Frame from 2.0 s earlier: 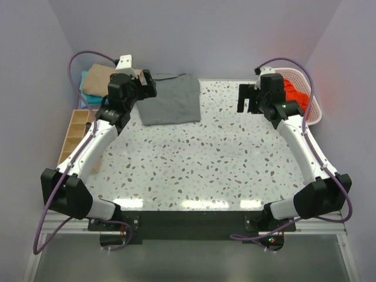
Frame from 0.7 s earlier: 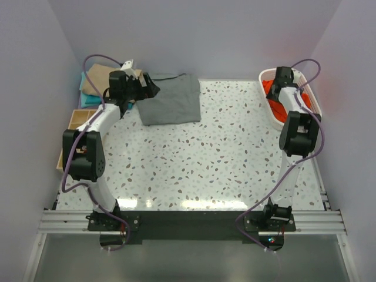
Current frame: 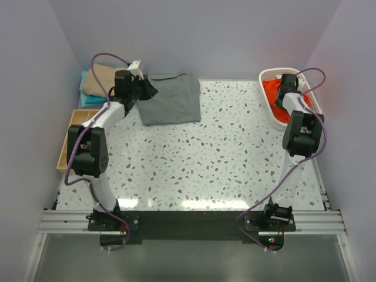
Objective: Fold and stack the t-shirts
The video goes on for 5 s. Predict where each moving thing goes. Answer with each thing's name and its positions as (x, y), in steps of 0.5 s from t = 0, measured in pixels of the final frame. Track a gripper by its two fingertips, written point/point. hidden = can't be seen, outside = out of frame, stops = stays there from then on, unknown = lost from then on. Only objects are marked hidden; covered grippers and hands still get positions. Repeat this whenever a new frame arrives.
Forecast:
orange t-shirt: (287, 100) (285, 101) (269, 103) (206, 110) (191, 140) (204, 182) stops
robot's left gripper: (156, 91)/(157, 91) (161, 91)/(161, 91) (167, 92)/(167, 92) (166, 97)/(166, 97) (149, 108)/(152, 108) (166, 143)/(168, 143) (168, 156)/(170, 157) (167, 158)/(169, 158) (166, 158)/(168, 158) (166, 157)/(167, 157) (146, 150)/(165, 150)
robot's right gripper: (283, 107)/(283, 107) (281, 96)/(281, 96) (275, 74)/(275, 74) (239, 55)/(239, 55) (222, 134)/(227, 133) (215, 150)/(222, 148) (189, 175)/(196, 170) (187, 169)/(195, 163) (191, 167)/(191, 167) (194, 146)/(194, 146) (182, 158)/(190, 152)

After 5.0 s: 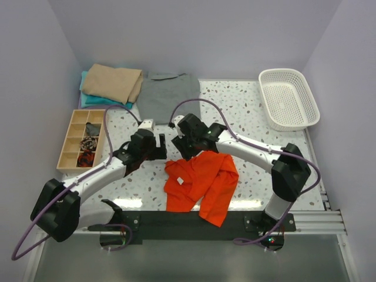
orange t-shirt: (204, 182) (204, 183) (204, 183) (207, 175) (213, 166) (210, 172) (211, 173) (209, 170) (199, 151) (183, 163) (179, 166)
robot's left gripper: (147, 151)/(165, 151) (139, 150)/(159, 148) (140, 151)/(160, 149) (143, 151)/(161, 149) (160, 138)/(175, 138) (162, 134)/(178, 133) (170, 142)/(183, 143) (183, 143)/(183, 143) (180, 91)/(180, 91) (140, 125)/(140, 125) (139, 132)/(139, 132)
robot's right gripper: (183, 157)/(190, 150) (177, 171)/(184, 163) (187, 161)/(187, 161) (200, 130)/(200, 130) (201, 126)/(201, 126) (189, 162)/(198, 154) (211, 139)/(225, 133) (216, 138)/(228, 134) (226, 137)/(238, 134) (206, 150)/(215, 148) (204, 160)/(213, 158)

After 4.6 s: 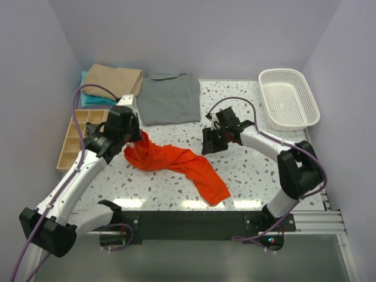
orange t-shirt: (179, 166) (179, 166) (179, 166) (181, 152) (191, 142) (188, 165) (185, 134) (172, 125) (155, 142) (155, 143) (161, 145)
robot's left gripper: (140, 131)/(140, 131) (139, 132)/(139, 132) (141, 132)/(141, 132) (143, 131)/(143, 131) (136, 86)/(136, 86) (135, 129)/(135, 129) (174, 46)/(174, 46) (150, 99)/(150, 99) (124, 104)/(124, 104) (126, 104)/(126, 104) (128, 104)/(128, 104)
robot's right gripper: (203, 153)/(210, 152) (205, 163)/(213, 161) (202, 170)/(211, 168) (207, 164)/(207, 164) (229, 106)/(229, 106) (243, 155)/(243, 155) (232, 144)/(240, 142) (225, 145)/(234, 143) (203, 150)/(211, 148) (183, 138)/(189, 136) (193, 136)/(193, 136)

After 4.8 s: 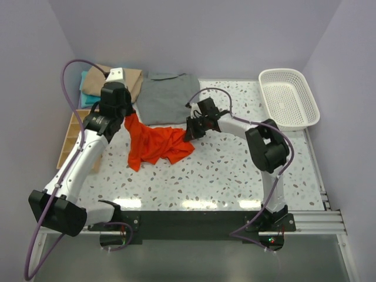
orange t-shirt: (155, 143) (172, 150) (189, 157) (201, 162) (201, 162) (201, 162) (201, 162) (201, 162) (201, 162) (200, 158) (197, 151)
robot's left gripper: (127, 103)/(127, 103) (119, 95)/(119, 95) (136, 130)/(138, 130) (142, 135)/(160, 134) (167, 168)/(181, 171) (165, 161)/(180, 163) (170, 159)/(182, 161) (171, 176)/(182, 180) (177, 181)/(186, 185) (189, 174)/(189, 174) (178, 123)/(178, 123)
robot's right gripper: (185, 140)/(185, 140) (226, 116)/(226, 116) (235, 140)/(235, 140) (224, 144)/(224, 144) (223, 137)/(223, 137) (223, 137)/(223, 137) (222, 137)/(222, 137) (222, 137)/(222, 137) (223, 137)/(223, 137) (226, 137)/(226, 137) (227, 141)/(240, 136)

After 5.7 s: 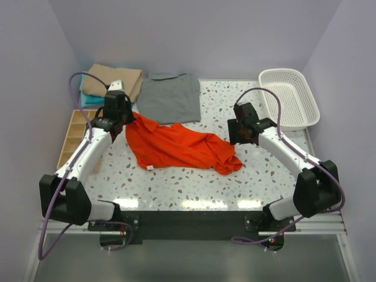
orange t-shirt: (177, 147) (179, 148) (179, 148) (179, 148) (179, 148) (179, 148) (179, 148) (179, 148) (186, 143) (203, 143) (194, 172)
robot's left gripper: (131, 115)/(131, 115) (139, 120)/(139, 120) (140, 119)/(140, 119) (140, 118)/(140, 118) (140, 118)/(140, 118) (140, 118)/(140, 118) (141, 118)/(141, 118) (141, 118)/(141, 118) (137, 113)/(137, 113) (124, 109)/(124, 109) (100, 145)/(100, 145)
robot's right gripper: (234, 141)/(248, 139) (229, 148)/(241, 148) (226, 151)/(226, 151) (223, 127)/(223, 127) (204, 164)/(210, 163) (210, 150)/(219, 149) (211, 150)/(218, 149) (213, 150)/(213, 150) (233, 124)/(233, 124) (274, 129)/(274, 129) (311, 135)/(311, 135)

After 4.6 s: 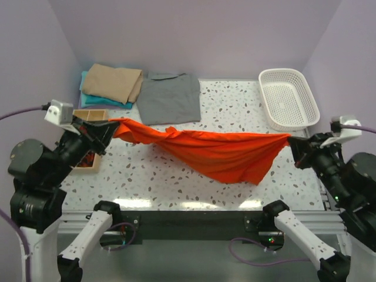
orange t-shirt: (213, 150) (187, 180) (189, 178) (191, 167) (191, 159) (191, 156) (194, 150) (194, 149) (194, 151) (193, 154) (193, 157)
robot's left gripper: (118, 119)/(118, 119) (94, 152)/(94, 152) (134, 107)/(134, 107) (148, 104)/(148, 104) (157, 94)/(157, 94) (148, 103)/(148, 103) (148, 96)/(148, 96) (158, 90)/(158, 90) (155, 109)/(155, 109) (150, 117)/(150, 117) (139, 127)/(139, 127)
robot's right gripper: (289, 134)/(289, 134) (310, 132)/(310, 132) (257, 127)/(257, 127) (242, 121)/(242, 121) (242, 111)/(242, 111) (248, 109)/(248, 109) (254, 104)/(254, 104) (252, 106)/(252, 106) (253, 114)/(253, 114) (254, 128)/(254, 128) (259, 130)/(259, 130)

